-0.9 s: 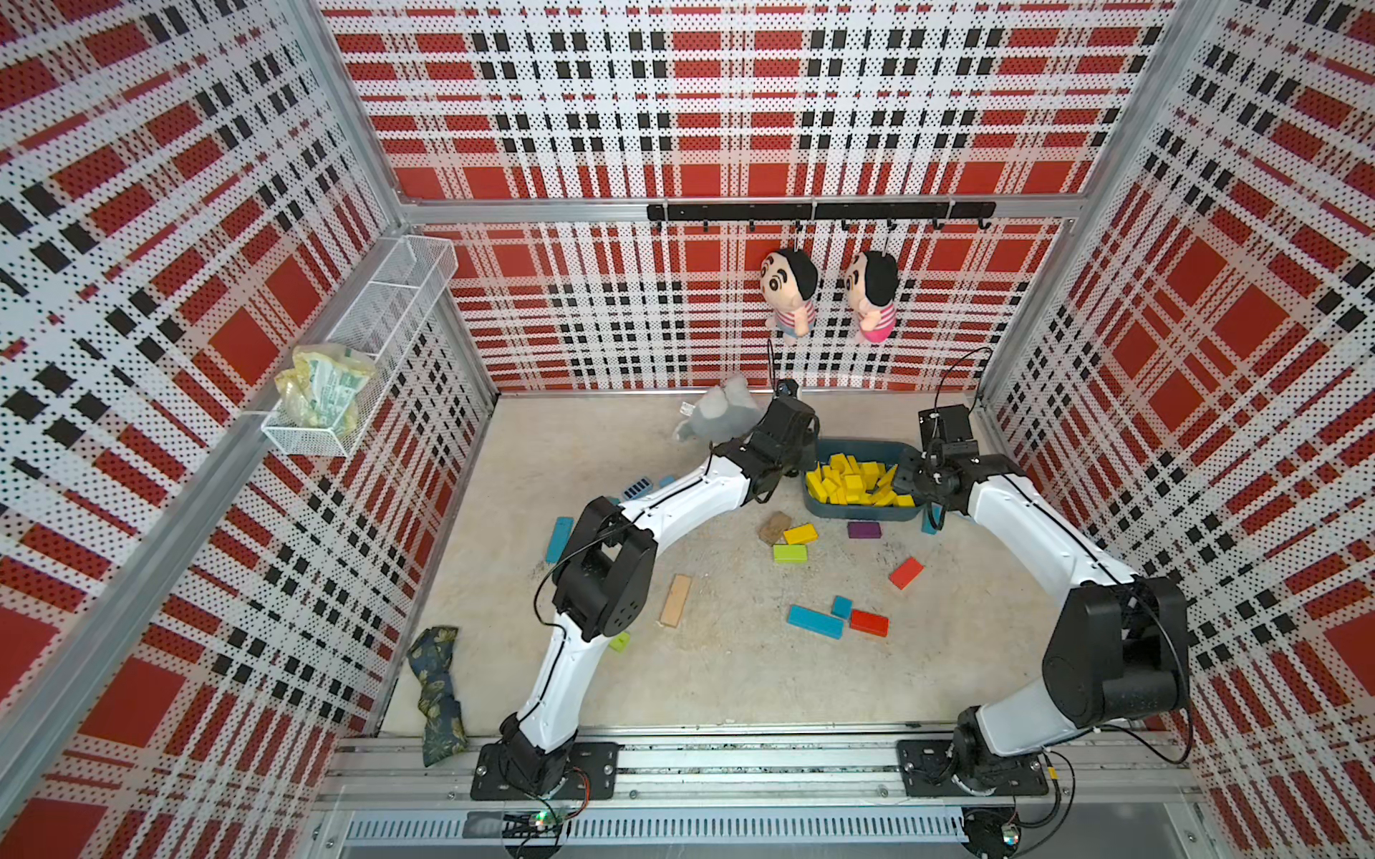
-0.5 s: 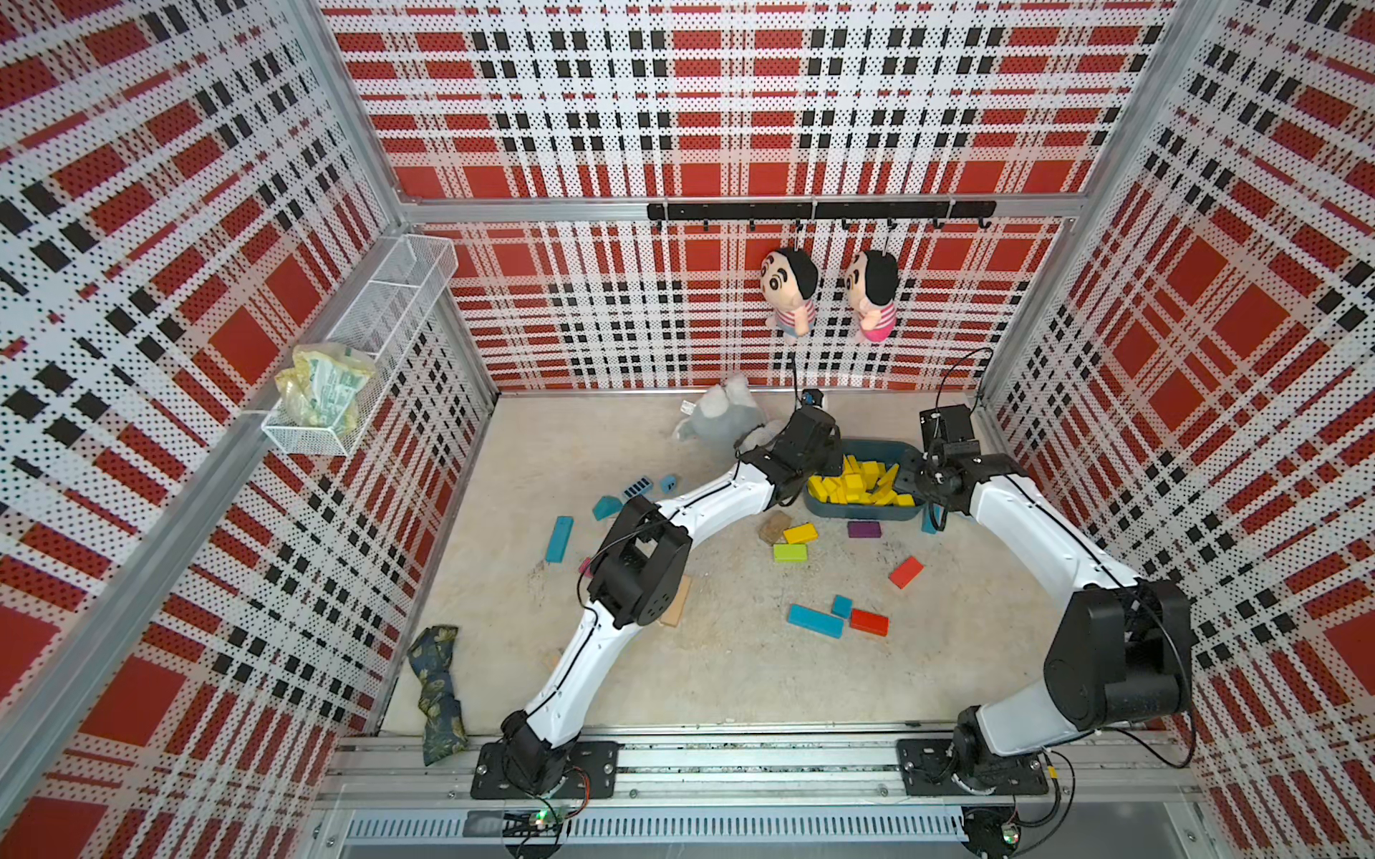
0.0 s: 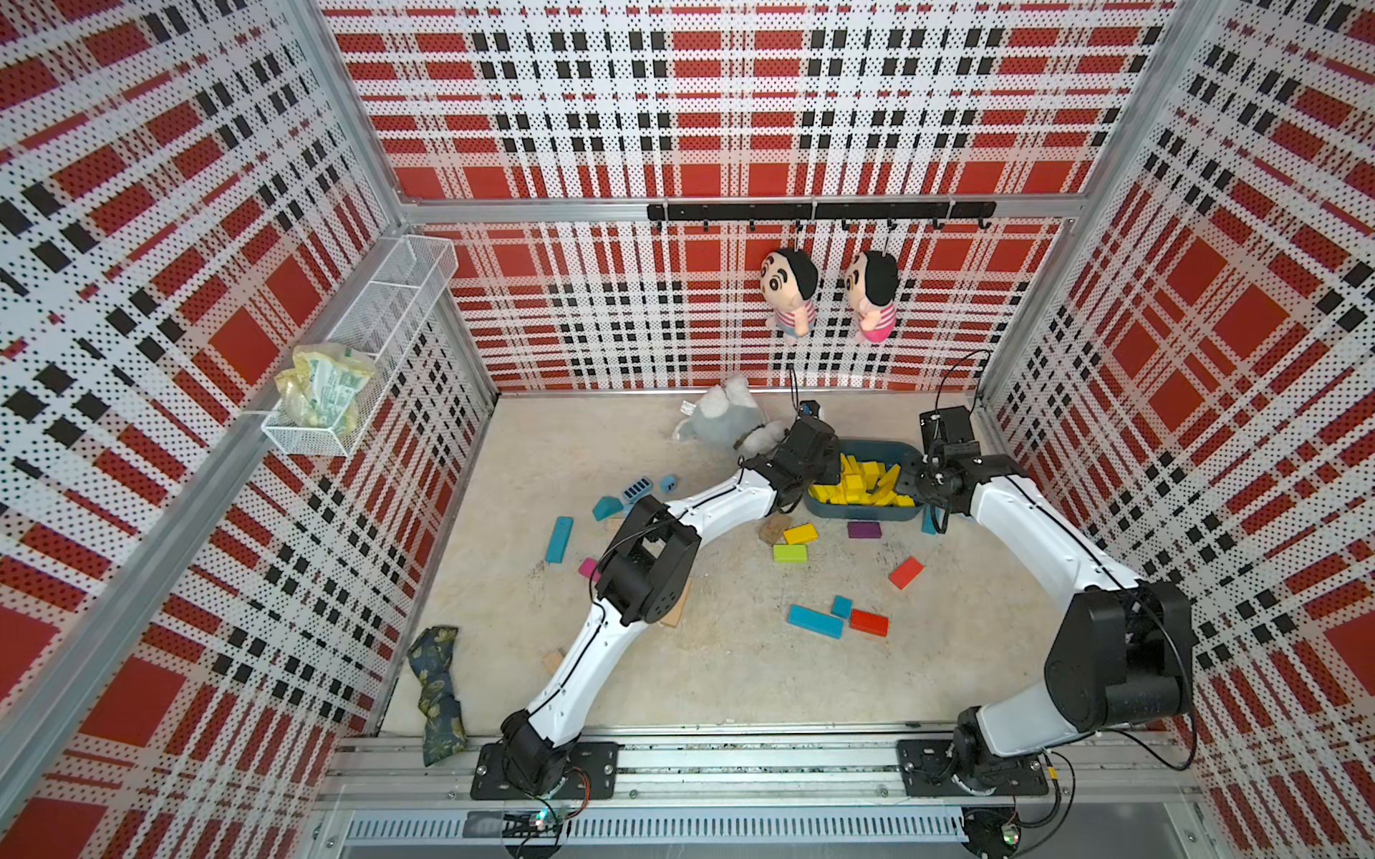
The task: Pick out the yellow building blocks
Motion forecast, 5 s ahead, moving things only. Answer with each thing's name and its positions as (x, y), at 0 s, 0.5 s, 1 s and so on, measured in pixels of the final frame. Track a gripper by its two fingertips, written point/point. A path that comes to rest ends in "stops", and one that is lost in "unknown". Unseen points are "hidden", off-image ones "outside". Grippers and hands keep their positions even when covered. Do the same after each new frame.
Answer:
robot's left gripper: (822, 457)/(842, 457) (799, 442)/(823, 441) (696, 447)/(719, 438) (668, 455)/(691, 443) (660, 457)/(682, 445) (661, 457)/(684, 445) (664, 452)/(687, 441) (661, 452)/(684, 439) (657, 455)/(680, 442) (651, 461)/(673, 446) (637, 464)/(660, 448)
robot's right gripper: (905, 478)/(933, 487) (876, 467)/(905, 464) (810, 525)/(816, 499) (800, 530)/(795, 506) (807, 545)/(803, 521) (799, 546)/(795, 526) (799, 548)/(797, 533) (801, 537)/(800, 521) (849, 481)/(864, 477) (871, 485)/(885, 488) (866, 480)/(891, 485)

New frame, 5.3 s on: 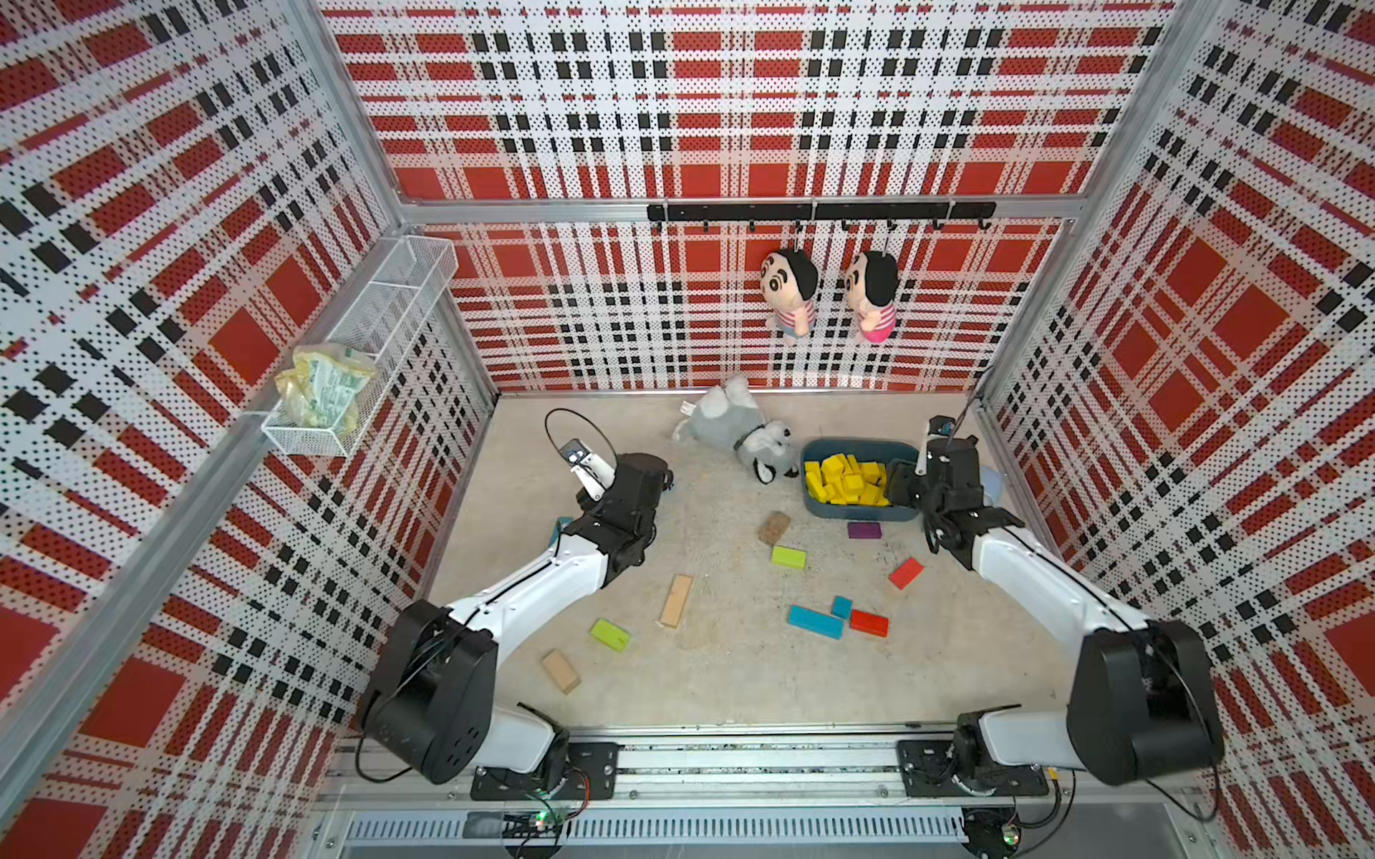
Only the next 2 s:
robot's left gripper: (591, 481)/(618, 459) (503, 532)/(543, 502) (506, 532)/(560, 510) (513, 513)/(566, 496) (515, 506)/(569, 488)
robot's right gripper: (891, 468)/(923, 473) (922, 500)/(967, 509) (897, 516)/(950, 517) (907, 494)/(962, 499) (907, 494)/(961, 500)

